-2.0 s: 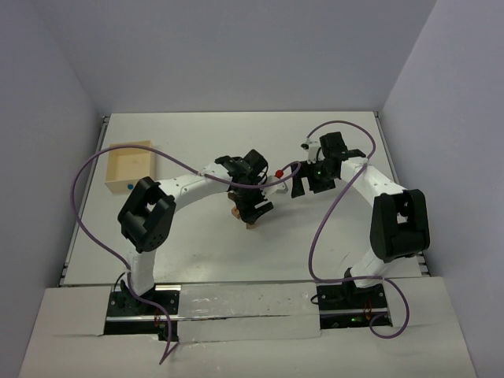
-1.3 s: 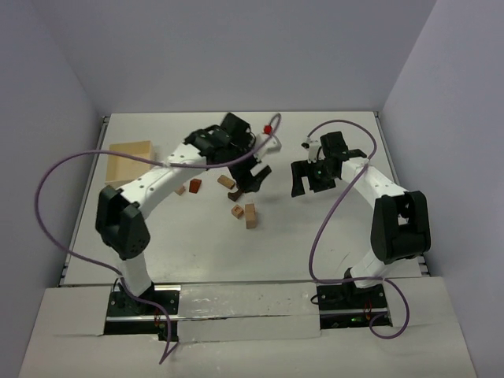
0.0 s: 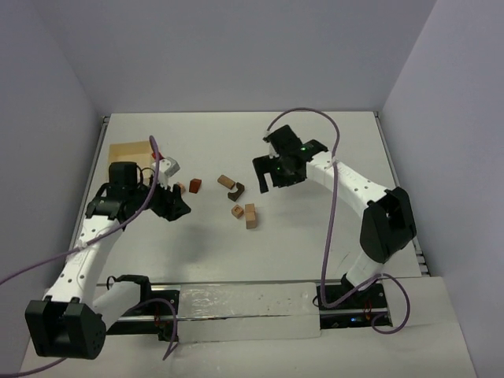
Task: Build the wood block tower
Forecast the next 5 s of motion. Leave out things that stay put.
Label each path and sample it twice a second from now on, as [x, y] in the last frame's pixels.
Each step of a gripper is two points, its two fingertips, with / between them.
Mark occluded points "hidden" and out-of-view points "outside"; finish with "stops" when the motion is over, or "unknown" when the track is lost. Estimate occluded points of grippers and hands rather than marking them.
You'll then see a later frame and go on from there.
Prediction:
small light wooden cube: [237, 211] [237, 211] [237, 211] [237, 211] [238, 212] [238, 213] [228, 224] [178, 206] [166, 198] [171, 192] [174, 191]
left gripper: [178, 185]/[167, 185] [217, 182]/[207, 177] [224, 197]/[216, 179] [233, 200]/[227, 188] [238, 206]/[234, 196] [241, 209]/[238, 200] [234, 217]/[230, 209] [184, 190]/[177, 187] [174, 175]/[165, 173] [177, 169]/[168, 168] [180, 169]/[171, 167]
right gripper: [261, 193]/[280, 187] [285, 181]/[309, 179] [288, 185]/[312, 184] [289, 186]/[312, 186] [290, 187]/[313, 187] stops

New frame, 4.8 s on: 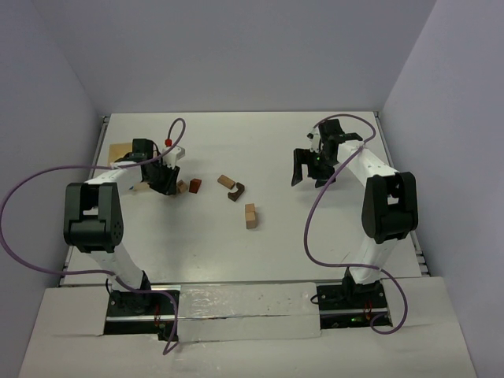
small light wooden cube: [173, 191] [175, 191] [176, 191] hidden [179, 191] [179, 191] [180, 191] [180, 192] [180, 192] [180, 192] [185, 191]
left gripper: [179, 169]/[170, 167] [182, 169]/[173, 166] [186, 170]/[177, 167] [190, 170]/[179, 166] [179, 170]/[169, 152] [167, 177]/[167, 142] [178, 189]/[190, 158] [180, 192]/[195, 159] [182, 193]/[196, 162] [183, 192]/[196, 163] [188, 188]/[194, 163]

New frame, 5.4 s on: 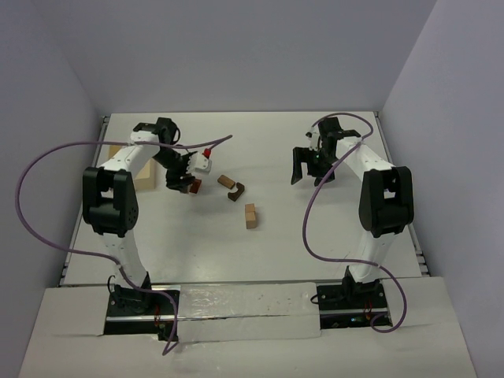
small light wooden cube: [190, 191] [203, 218] [210, 213] hidden hidden hidden hidden hidden hidden hidden hidden
left gripper: [193, 183]/[192, 164] [218, 196]/[209, 190] [226, 192]/[218, 187] [227, 193]/[219, 188] [228, 194]/[220, 188] [228, 193]/[220, 187] [228, 193]/[220, 187] [236, 189]/[229, 183] [251, 195]/[246, 187] [260, 201]/[255, 193] [265, 204]/[260, 196]

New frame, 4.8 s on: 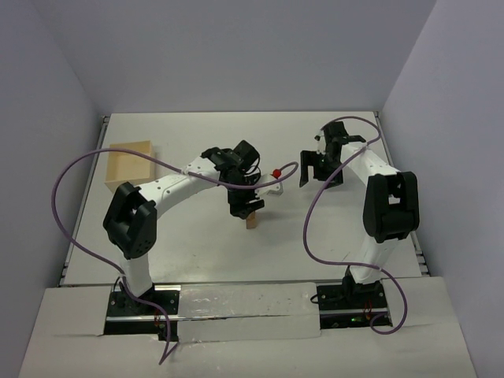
left gripper: [264, 203]/[259, 195] [266, 204]/[261, 196] [268, 204]/[263, 196] [269, 205]/[264, 197] [270, 205]/[266, 197] [271, 206]/[266, 198] [271, 206]/[266, 198] [271, 206]/[266, 198] [272, 209]/[267, 197] stops

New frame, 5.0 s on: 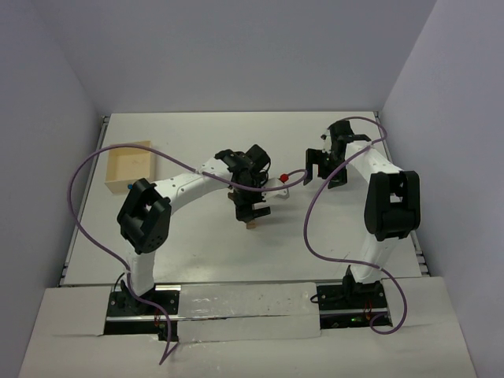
brown rectangular wooden block: hidden [226, 182] [226, 182] [226, 182] [226, 182] [227, 183] [227, 183] [217, 186] [207, 200] [211, 203] [213, 199]
left gripper: [270, 210]/[265, 195] [232, 172]/[222, 161] [218, 149]/[206, 143] [221, 147]/[209, 143] [227, 166]/[219, 158] [230, 180]/[226, 168] [231, 180]/[228, 170] [221, 174]/[216, 168] [212, 178]/[204, 176] [218, 176]/[206, 176] [215, 167]/[200, 162]
right gripper: [304, 186]/[328, 189] [303, 186]/[328, 190] [305, 183]/[329, 184] [307, 180]/[331, 180] [308, 181]/[332, 180] [309, 181]/[333, 180] [309, 181]/[333, 180] [309, 181]/[334, 179] [310, 182]/[334, 180] [311, 183]/[337, 181] [312, 183]/[338, 182]

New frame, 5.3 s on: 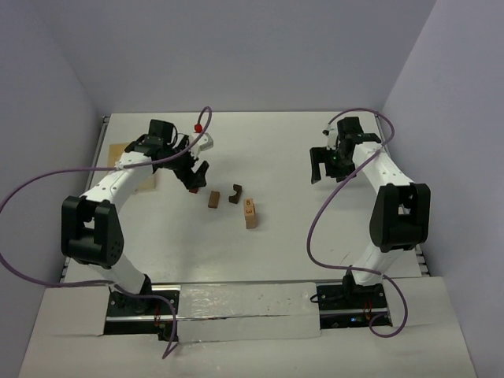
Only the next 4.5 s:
brown rectangular wooden block: [213, 199] [213, 199] [213, 199] [214, 199] [214, 199] hidden hidden [248, 207] stops
left gripper: [207, 162]/[194, 154] [211, 188]/[206, 164] [214, 203]/[214, 169] [216, 201]/[215, 176] [223, 195]/[219, 183] [241, 188]/[235, 181] [254, 194]/[248, 187] [259, 197]/[253, 189] stops

